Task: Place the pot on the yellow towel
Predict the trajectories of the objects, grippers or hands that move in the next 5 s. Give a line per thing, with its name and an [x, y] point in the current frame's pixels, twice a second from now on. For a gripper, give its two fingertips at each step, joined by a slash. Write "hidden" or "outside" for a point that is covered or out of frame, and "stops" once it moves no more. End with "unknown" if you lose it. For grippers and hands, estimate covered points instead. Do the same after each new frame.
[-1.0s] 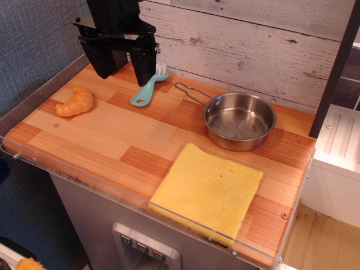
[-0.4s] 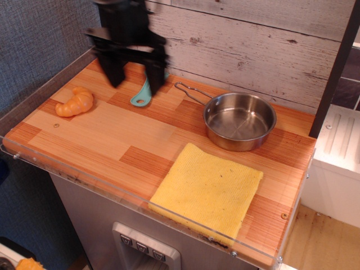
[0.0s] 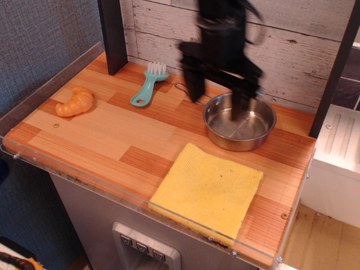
small steel pot with wire handle: [237, 120] [237, 120] [237, 120] [237, 120] [232, 121] [227, 145] [222, 169] [207, 178] [217, 188] stops
black robot gripper: [195, 102]/[235, 120] [226, 112]/[264, 131] [243, 125]/[282, 140] [253, 132]/[277, 141] [257, 135]/[268, 141] [254, 156]/[264, 163] [251, 178]/[260, 184] [232, 185]/[243, 193] [231, 186]/[252, 197] [203, 137]/[249, 148] [152, 98]/[193, 108]

